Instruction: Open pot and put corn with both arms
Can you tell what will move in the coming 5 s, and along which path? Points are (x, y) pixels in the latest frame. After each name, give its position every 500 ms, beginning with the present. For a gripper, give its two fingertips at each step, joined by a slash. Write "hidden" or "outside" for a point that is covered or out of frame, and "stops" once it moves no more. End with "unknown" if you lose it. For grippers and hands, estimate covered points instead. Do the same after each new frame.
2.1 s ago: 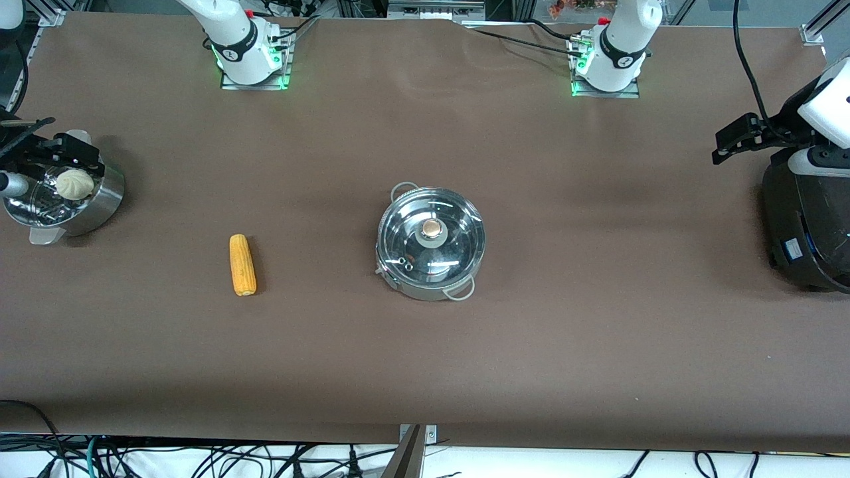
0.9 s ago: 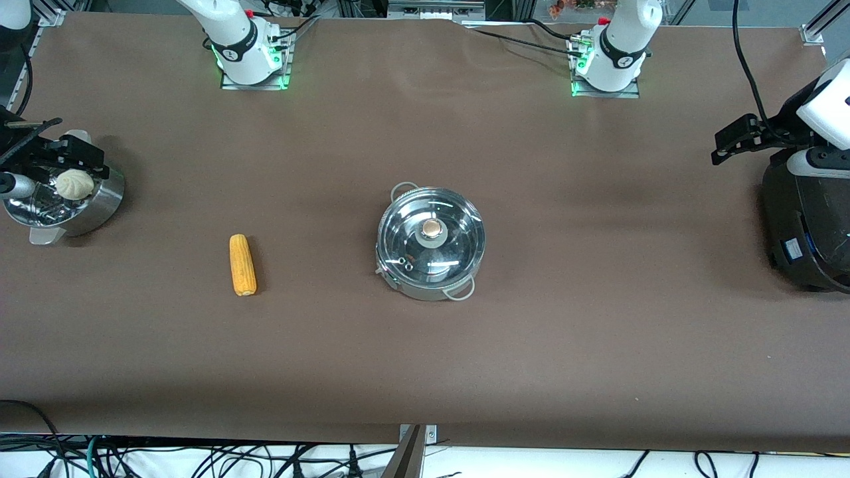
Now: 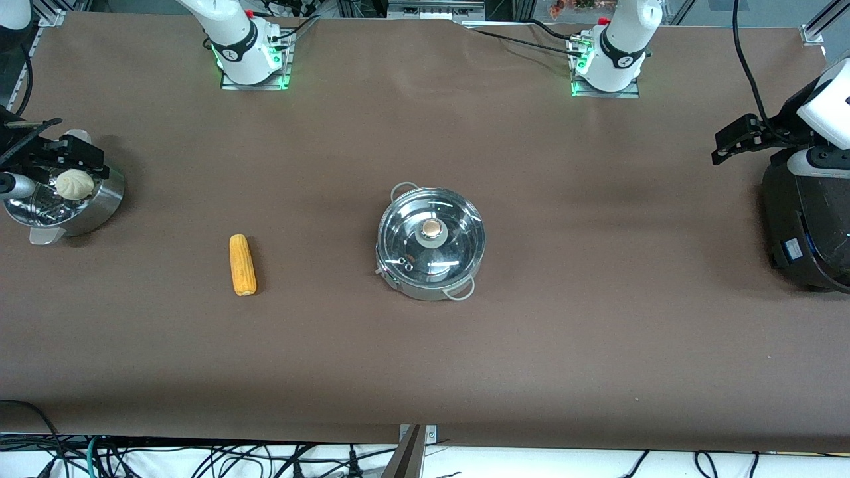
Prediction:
robot's left gripper: (715, 159)/(770, 163) (713, 159)/(767, 163) (711, 158)/(766, 163) (672, 156)/(726, 165) (610, 165)/(658, 180) (548, 167)/(591, 188) (508, 191)/(547, 212) (475, 215)/(513, 230) (430, 214)/(471, 222) (408, 224)/(448, 228) (412, 232)/(452, 234)
robot's right gripper: (50, 178)/(104, 174) (50, 178)/(104, 174) (51, 180)/(105, 176) (50, 183)/(105, 178) (64, 200)/(116, 196) (98, 224)/(145, 219) (138, 242)/(182, 236) (178, 278)/(218, 272) (193, 287)/(232, 281) (210, 284)/(247, 277) (219, 279)/(254, 270)

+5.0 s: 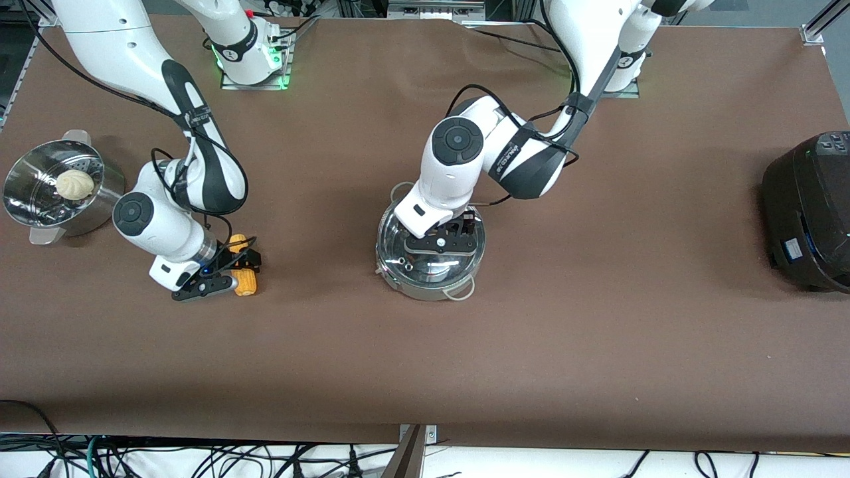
glass pot lid with knob: (430, 238) (430, 238) (430, 238) (430, 238) (430, 237) (431, 234) (461, 233) (546, 249) (587, 259) (596, 262) (599, 262)
robot's left gripper: (412, 232)/(452, 235) (417, 234)/(447, 236) (420, 235)/(441, 236) (419, 234)/(440, 236) (419, 234)/(440, 235) (414, 223)/(435, 224) (446, 224)/(470, 226) (536, 243)/(559, 250) (586, 256)/(606, 266) (589, 256)/(607, 264) (597, 257)/(614, 264)
robot's right gripper: (219, 279)/(254, 270) (222, 276)/(256, 266) (219, 275)/(253, 265) (220, 275)/(254, 265) (224, 277)/(257, 267) (225, 277)/(259, 267) (227, 277)/(258, 268) (233, 277)/(255, 270) (237, 277)/(252, 273) (239, 280)/(252, 276) (230, 271)/(243, 267)

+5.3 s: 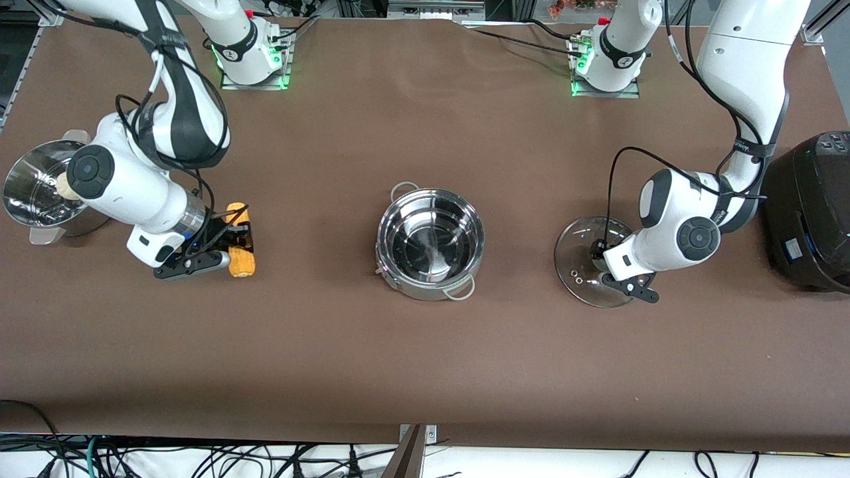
yellow corn cob: (240, 240) (285, 227) (344, 205) (395, 199) (420, 203) (427, 220) (429, 226) (429, 234) (430, 238) stops
robot's left gripper: (596, 256)/(620, 265) (613, 242)/(650, 257) (664, 177)/(711, 194) (686, 150)/(740, 165) (703, 154)/(757, 161) (699, 154)/(753, 159) (706, 153)/(760, 157) (711, 154)/(765, 157) (725, 155)/(779, 156) stops
robot's right gripper: (234, 253)/(249, 250) (278, 239)/(292, 238) (337, 218)/(351, 218) (383, 209)/(397, 210) (414, 210)/(427, 212) (420, 230)/(433, 232) (422, 234)/(436, 236) (423, 240)/(439, 242) (414, 239)/(446, 243) (412, 240)/(449, 244) (364, 241)/(408, 244)

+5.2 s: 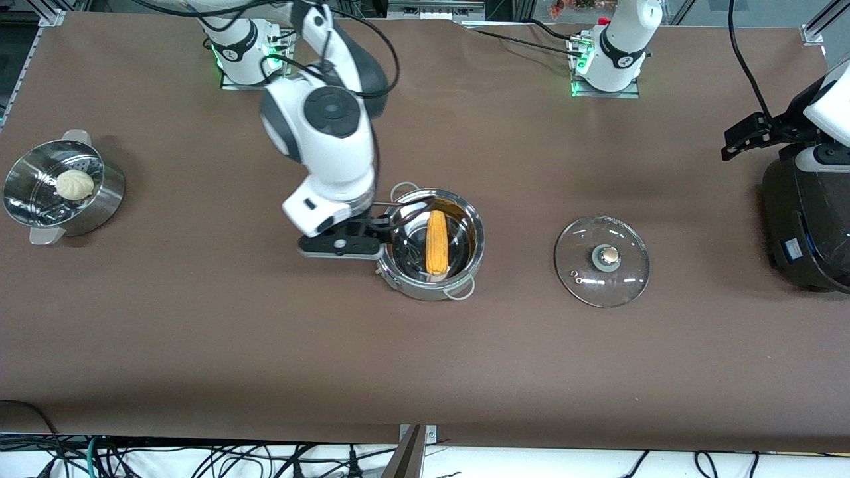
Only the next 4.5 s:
robot's right gripper: (331, 247)/(376, 249) (194, 261)/(244, 266) (114, 239)/(168, 243) (112, 225)/(163, 230) (44, 212)/(94, 224) (24, 185)/(73, 193) (22, 188)/(71, 192) (32, 184)/(82, 187) (47, 187)/(97, 189) (50, 188)/(102, 190)

